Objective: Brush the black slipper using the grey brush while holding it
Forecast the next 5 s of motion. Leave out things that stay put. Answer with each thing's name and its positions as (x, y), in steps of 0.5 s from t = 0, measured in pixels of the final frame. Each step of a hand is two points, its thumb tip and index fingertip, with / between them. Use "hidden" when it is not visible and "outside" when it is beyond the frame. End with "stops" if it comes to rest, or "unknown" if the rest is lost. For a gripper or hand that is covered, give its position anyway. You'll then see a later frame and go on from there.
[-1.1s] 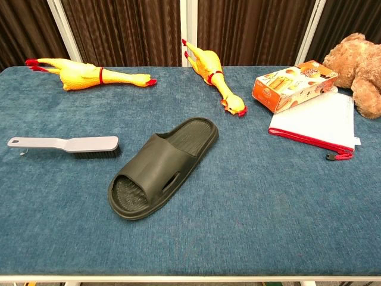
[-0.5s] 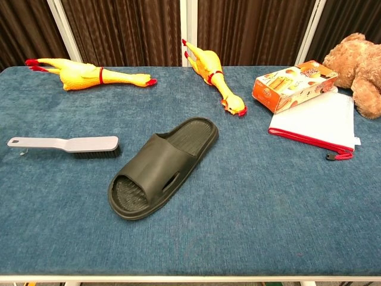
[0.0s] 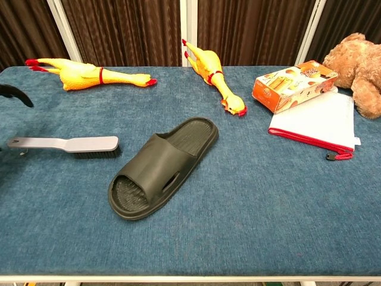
grey brush: (68, 145) (68, 145) (68, 145) (65, 148) (64, 130) (66, 96) (66, 123) (65, 140) (76, 137) (105, 142) (114, 164)
left robot hand: (1, 150)/(32, 107) (29, 163)/(46, 137) (42, 169)/(57, 139) (54, 174)/(67, 143) (58, 154)/(69, 131) (57, 119)/(67, 109) (49, 144)/(63, 137) (47, 161)/(62, 153) (60, 157)/(75, 149) (95, 159)/(107, 151) (110, 180)/(125, 165)
right robot hand: outside outside outside outside outside outside (302, 142)/(245, 82) (239, 149)/(183, 111) (217, 151)/(174, 130) (215, 148)/(175, 130) (215, 147)/(175, 130)

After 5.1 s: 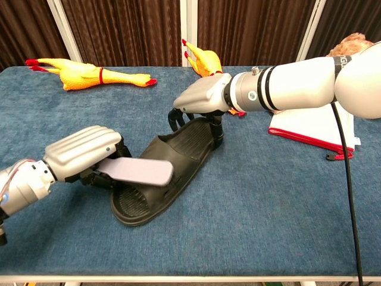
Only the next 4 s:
grey brush: (114, 169) (109, 138) (109, 155) (104, 135) (101, 154) (82, 137) (70, 137) (61, 144) (60, 145)
left robot hand: (112, 185)/(127, 169) (107, 151)/(120, 135) (106, 175)/(119, 161) (98, 148)/(113, 130) (99, 175)/(111, 161) (80, 156)/(94, 137) (64, 150)/(81, 113) (51, 151)/(70, 93) outside
right robot hand: (214, 147)/(175, 130) (214, 148)/(174, 130) (213, 147)/(173, 129) (213, 147)/(174, 129) (213, 147)/(174, 130) (217, 146)/(166, 118) (273, 117)/(222, 72) (342, 81)/(296, 17) outside

